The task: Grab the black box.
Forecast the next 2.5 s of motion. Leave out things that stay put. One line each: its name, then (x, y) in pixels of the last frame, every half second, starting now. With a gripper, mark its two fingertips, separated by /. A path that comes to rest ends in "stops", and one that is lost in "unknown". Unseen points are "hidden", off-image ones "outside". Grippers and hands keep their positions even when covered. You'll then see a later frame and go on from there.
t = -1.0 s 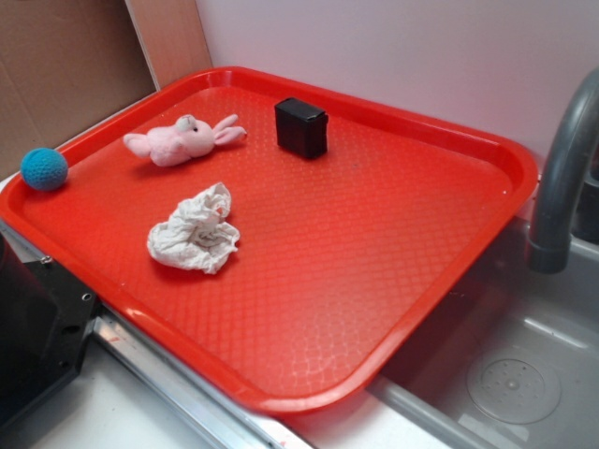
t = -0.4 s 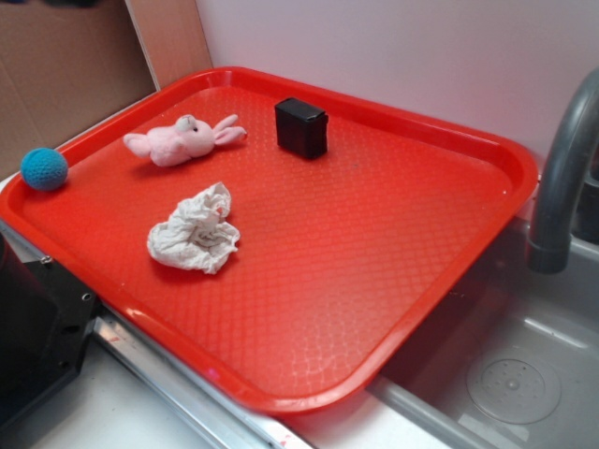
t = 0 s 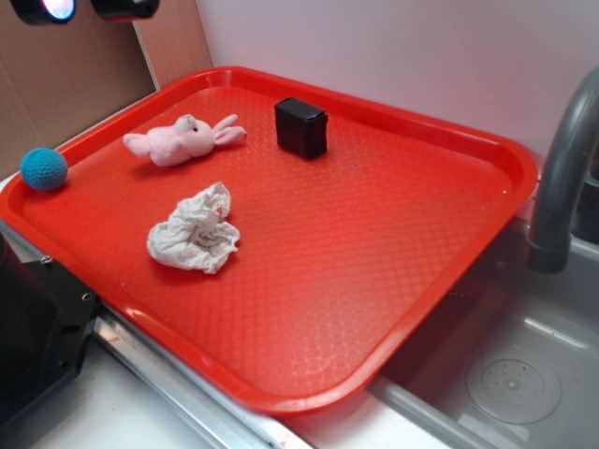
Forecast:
black box: (301, 128) (301, 128) (301, 128) (301, 128) (301, 128) (288, 136)
robot gripper: (62, 20)/(109, 19) (127, 67)/(191, 65) (206, 106)/(270, 94) (241, 113)/(302, 95) (265, 121)/(321, 105) (271, 152)/(305, 144)

